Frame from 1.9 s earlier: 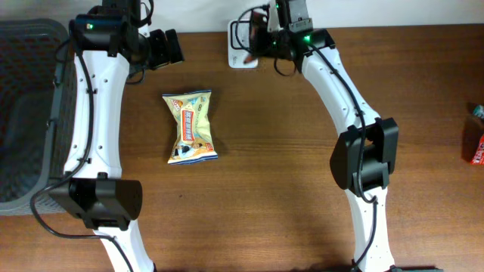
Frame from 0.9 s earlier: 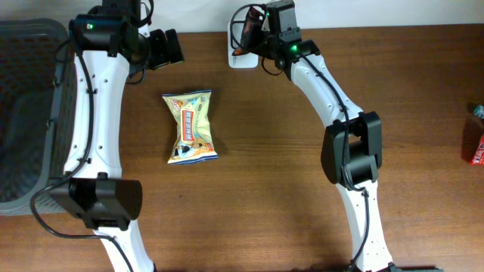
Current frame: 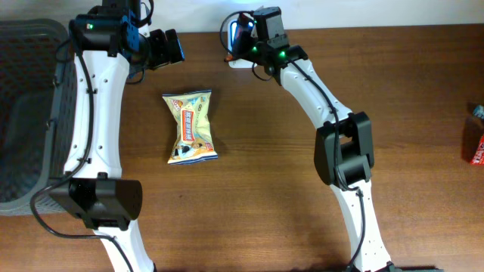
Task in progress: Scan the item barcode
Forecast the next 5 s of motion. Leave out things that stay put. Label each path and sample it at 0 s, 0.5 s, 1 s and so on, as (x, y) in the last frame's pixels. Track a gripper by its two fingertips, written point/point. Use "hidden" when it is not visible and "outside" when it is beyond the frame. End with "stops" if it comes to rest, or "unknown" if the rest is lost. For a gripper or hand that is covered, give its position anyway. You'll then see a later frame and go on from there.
dark red and black snack packet: (240, 38) (350, 49) (441, 101) (473, 135) stops
yellow snack bag: (191, 127) (191, 127) (191, 127) (191, 127) (191, 127) (191, 127) (189, 128) (201, 128) (234, 126) (259, 125) (257, 126)
robot's right gripper: (237, 44)/(237, 44) (330, 34)/(332, 35) (456, 95)/(460, 98) (451, 110)/(457, 117) (296, 95)/(322, 100) (209, 145)/(232, 137) (194, 157)/(206, 154) (232, 152)/(232, 152) (278, 151)/(278, 151) (261, 111)/(261, 111) (260, 125)/(260, 125)

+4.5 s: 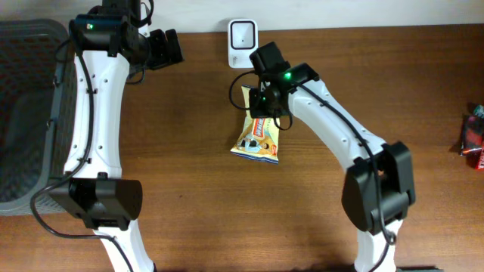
yellow snack bag: (259, 125) (257, 126) (255, 126) (255, 128) (260, 138) (257, 142) (259, 141) (259, 141) (260, 139) (254, 102) (250, 56)
robot's right gripper: (261, 111)/(261, 111) (260, 125)/(260, 125) (258, 105)/(258, 105) (248, 121)/(248, 121) (259, 130)/(260, 130) (256, 159)/(256, 159) (247, 138)/(277, 135) (244, 146)/(268, 142) (257, 146)/(257, 145) (255, 113)/(256, 113) (236, 45)/(236, 45)

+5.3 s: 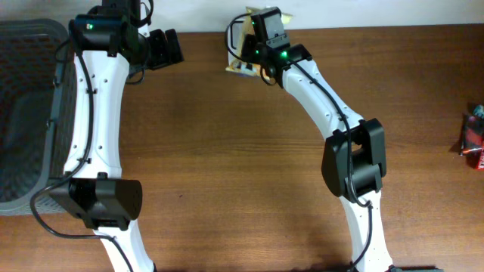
yellow snack bag: (256, 44) (264, 106) (267, 131) (267, 131) (265, 130) (243, 124) (222, 127) (225, 138) (236, 149) stops
robot's right gripper: (251, 46)/(251, 47) (263, 121)/(272, 122) (249, 164)/(280, 152) (236, 161)/(261, 142) (257, 159)/(270, 151) (257, 149)/(257, 149) (217, 158)/(217, 158) (248, 151)/(252, 154) (288, 133)/(303, 140) (309, 112)/(332, 116) (303, 137)/(336, 136)

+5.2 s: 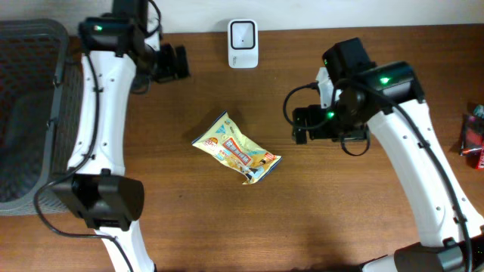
yellow snack bag: (236, 149) (236, 149) (237, 150) (244, 151) (244, 145) (242, 148) (247, 144) (255, 138) (262, 133) (275, 135) (280, 140)
robot's left gripper: (152, 82)/(190, 73) (179, 113)/(211, 115) (205, 143)/(228, 146) (214, 154)/(215, 154) (225, 137)/(225, 137) (222, 138)/(222, 138) (223, 137)/(223, 137) (220, 143)/(223, 131) (208, 142)/(223, 112) (183, 108)/(208, 88) (188, 112)/(218, 100)
robot's right gripper: (292, 136)/(331, 135) (284, 149)/(320, 147) (282, 146)/(318, 144) (281, 146)/(317, 146) (271, 157)/(303, 149) (257, 166)/(280, 138) (258, 163)/(274, 143) (271, 149)/(272, 149) (285, 140)/(285, 140) (290, 142)/(291, 143) (302, 147)/(310, 153)

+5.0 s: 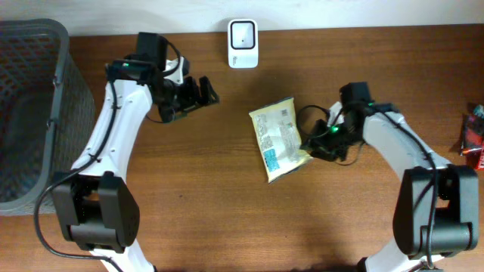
yellow snack bag: (280, 140) (280, 140) (281, 141) (292, 144) (297, 143) (289, 150) (284, 159) (284, 161) (294, 163) (287, 164) (260, 173)
robot's left gripper: (188, 112)/(218, 100) (247, 100)/(247, 100) (263, 108)/(263, 108) (254, 134)/(254, 134) (259, 113)/(259, 113) (248, 113)/(248, 113) (249, 132)/(249, 132) (266, 152)/(266, 152) (227, 159)/(227, 159) (216, 130)/(216, 130) (203, 137)/(203, 137)
robot's right gripper: (302, 147)/(310, 153) (303, 138)/(306, 139) (295, 152)/(296, 152) (310, 163)/(310, 164) (311, 122)/(318, 124) (296, 129)/(297, 130) (292, 133)/(293, 133) (305, 155)/(305, 156) (324, 166)/(324, 166) (314, 166)/(317, 166) (265, 155)/(268, 155)

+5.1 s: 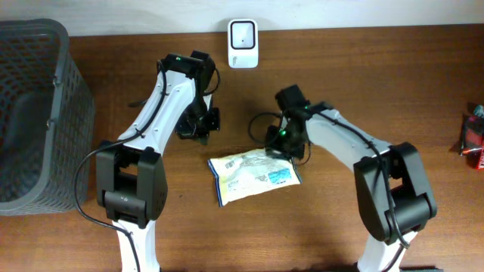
yellow snack bag: (254, 175) (256, 173) (254, 170) (245, 163) (239, 156) (240, 149) (242, 141) (246, 141) (257, 142) (259, 143) (264, 139)
robot's left gripper: (206, 142)/(206, 142) (239, 173)/(239, 173) (227, 161)/(227, 161) (222, 149)/(222, 149) (214, 146)/(214, 146) (219, 135)/(219, 135) (217, 122)/(217, 122) (229, 127)/(229, 127) (194, 131)/(194, 131) (153, 121)/(187, 113) (153, 121)/(186, 113)
robot's right gripper: (269, 155)/(271, 155) (294, 143)/(304, 145) (288, 145)/(313, 150) (272, 168)/(305, 167) (262, 166)/(278, 167) (270, 135)/(273, 136) (273, 123)/(274, 124) (265, 141)/(265, 141) (286, 137)/(291, 138) (280, 141)/(312, 145) (291, 142)/(291, 142)

